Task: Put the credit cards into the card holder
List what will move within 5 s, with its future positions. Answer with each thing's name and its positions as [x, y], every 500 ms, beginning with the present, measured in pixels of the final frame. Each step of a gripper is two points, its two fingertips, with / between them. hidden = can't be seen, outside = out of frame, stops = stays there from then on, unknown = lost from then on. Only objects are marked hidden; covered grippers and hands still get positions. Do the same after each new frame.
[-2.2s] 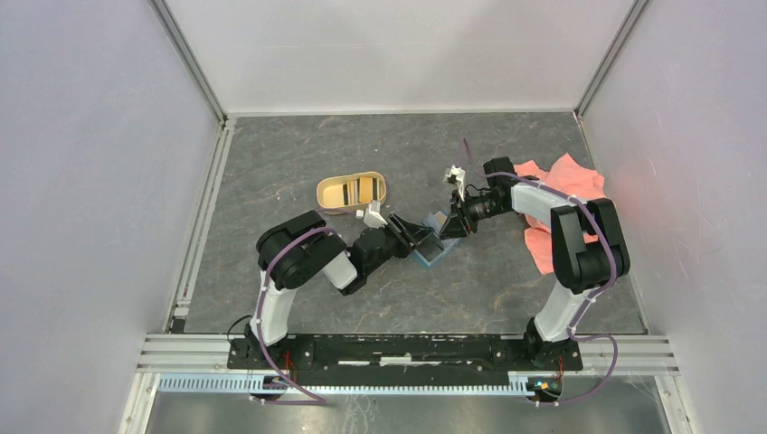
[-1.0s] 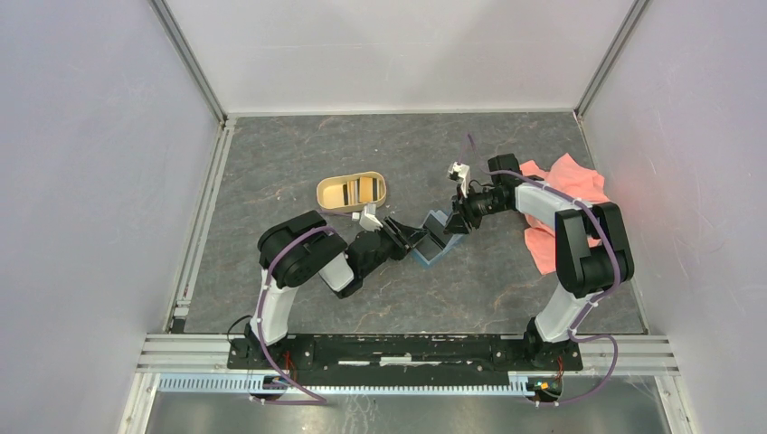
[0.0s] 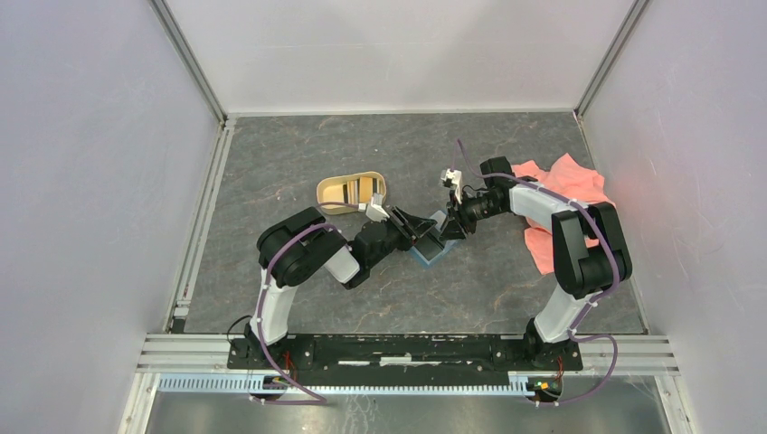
robot's left gripper: [428, 227]/[435, 220] [427, 227]/[432, 222] [426, 228]/[431, 223] [426, 229]/[430, 224] [421, 231]/[426, 226] [416, 234]/[420, 229] [416, 234]/[418, 230] [413, 236]/[416, 232] [409, 238]/[412, 234] [401, 228]/[408, 225] [344, 189]/[374, 190]
robot's right gripper: [438, 238]/[440, 231] [438, 240]/[441, 229] [443, 232]/[446, 222] [444, 232]/[447, 219] [445, 234]/[447, 219] [441, 241]/[442, 231] [438, 242]/[440, 232] [427, 247]/[429, 241] [420, 254]/[421, 249] [432, 233]/[433, 220] [459, 206]/[472, 171]

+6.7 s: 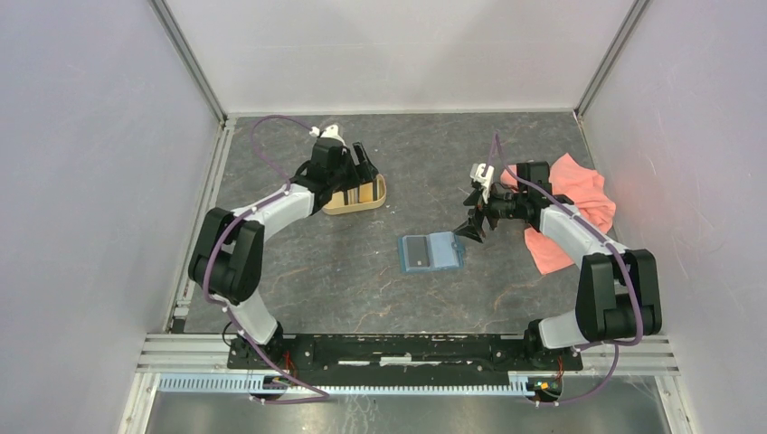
robot's left gripper: [353, 179]/[375, 171] [361, 181]/[378, 176] [356, 185]/[376, 179] [357, 188]/[376, 183] [359, 188]/[375, 183] [360, 187]/[376, 182] [361, 187]/[377, 182] [366, 187]/[381, 183] [371, 187]/[385, 183] [375, 186]/[386, 182] [378, 183]/[386, 181]

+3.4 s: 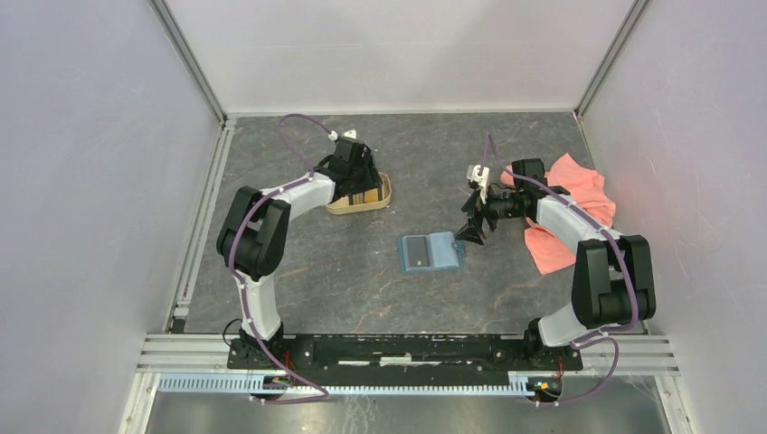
robot's left gripper: [366, 187]/[381, 182] [370, 188]/[384, 183] [375, 186]/[386, 183] stops
robot's right gripper: [455, 235]/[462, 210] [455, 236]/[461, 210] [455, 236]/[461, 210] [452, 233]/[460, 208] [402, 194]/[413, 173] [386, 186]/[403, 173] [382, 191]/[399, 179] [381, 192]/[399, 184] [383, 192]/[400, 185] [386, 192]/[401, 187] [389, 190]/[401, 186]

